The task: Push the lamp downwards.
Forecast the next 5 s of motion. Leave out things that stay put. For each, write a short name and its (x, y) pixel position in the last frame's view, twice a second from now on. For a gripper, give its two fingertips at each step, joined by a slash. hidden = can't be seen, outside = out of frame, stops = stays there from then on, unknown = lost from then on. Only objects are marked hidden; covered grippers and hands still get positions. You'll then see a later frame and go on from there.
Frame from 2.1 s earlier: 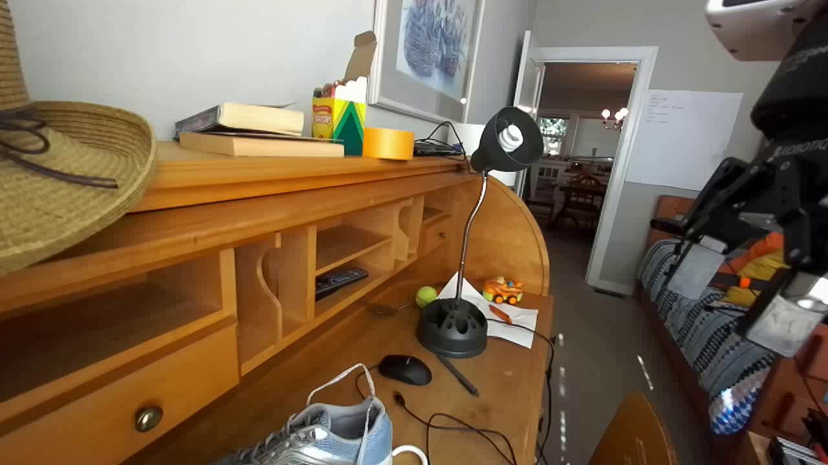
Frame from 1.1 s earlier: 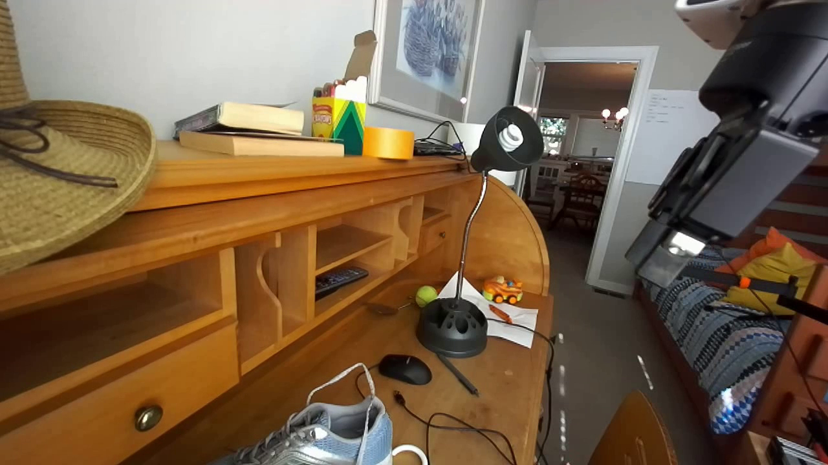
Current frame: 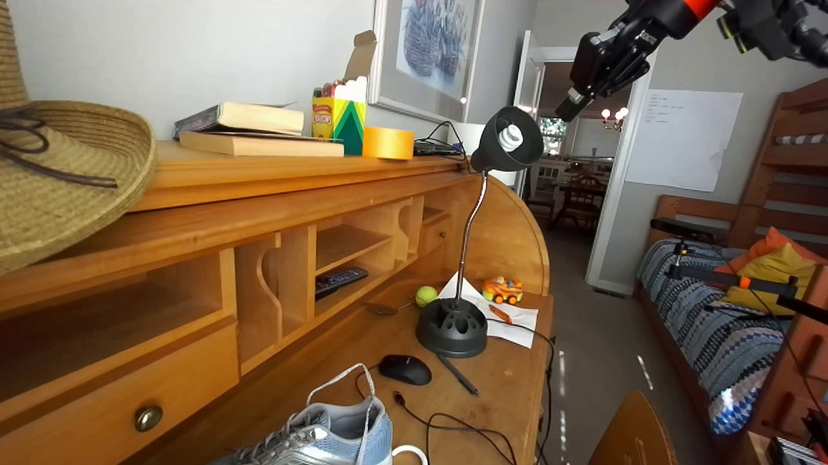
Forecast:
gripper: (562, 119)/(561, 118) (542, 91)/(542, 91) (549, 78)/(549, 78) (546, 81)/(546, 81) (537, 91)/(537, 91) (531, 80)/(530, 80) (524, 83)/(524, 83) (517, 91)/(516, 91) (516, 99)/(515, 99) stops

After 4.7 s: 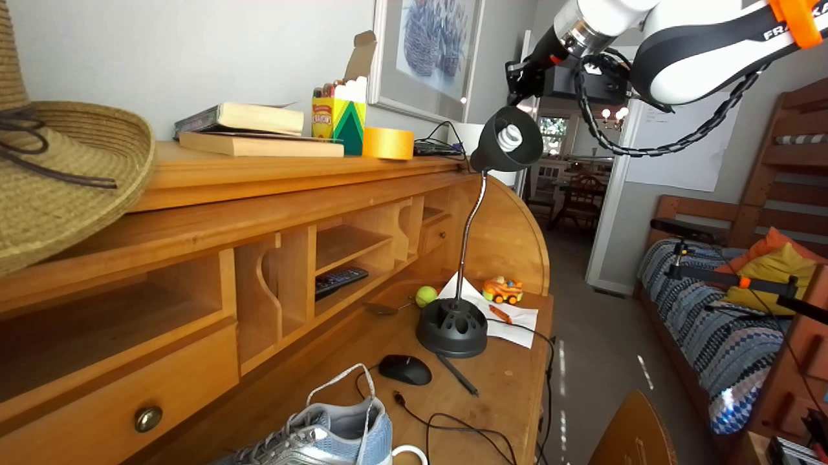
black gooseneck desk lamp: (479, 232) (481, 233) (483, 234) (485, 237) (488, 242) (488, 246) (488, 250) (487, 254) (485, 258) stops
gripper: (510, 103)/(510, 103) (512, 104)/(512, 104) (519, 107)/(519, 107) (530, 114)/(529, 114) (546, 133)/(545, 133) (555, 156)/(554, 156) (558, 168)/(557, 168) (547, 191)/(547, 191) (543, 206)/(543, 206) (544, 212)/(543, 212) (545, 214)/(544, 214)

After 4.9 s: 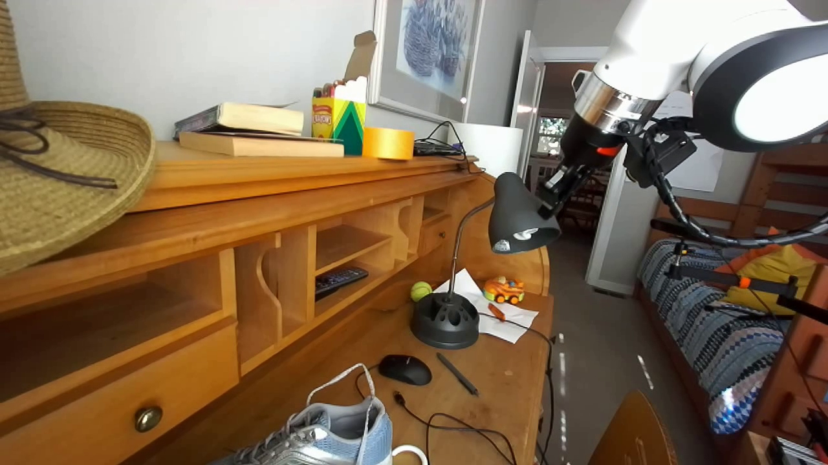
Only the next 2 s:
gripper: (544, 215)/(544, 215) (550, 178)/(550, 179) (597, 139)/(583, 144) (620, 112)/(601, 106) (615, 109)/(598, 98)

